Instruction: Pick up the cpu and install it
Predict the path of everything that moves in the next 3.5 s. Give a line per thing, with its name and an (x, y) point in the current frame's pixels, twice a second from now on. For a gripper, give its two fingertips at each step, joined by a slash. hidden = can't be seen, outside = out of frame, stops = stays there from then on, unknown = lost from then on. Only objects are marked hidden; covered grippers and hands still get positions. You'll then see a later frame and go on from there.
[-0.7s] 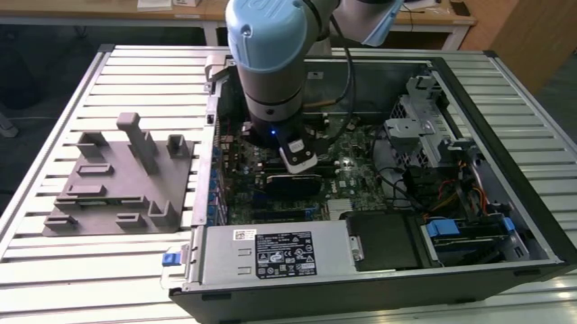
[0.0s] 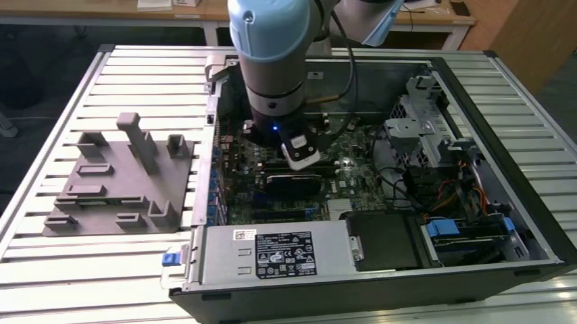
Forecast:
gripper: (282, 156)/(282, 156) (287, 157)/(287, 157) (291, 154)/(291, 154) (295, 152)/(294, 152) (298, 154)/(298, 154) (301, 151)/(300, 151) (303, 146)/(303, 146) (304, 144)/(303, 144)

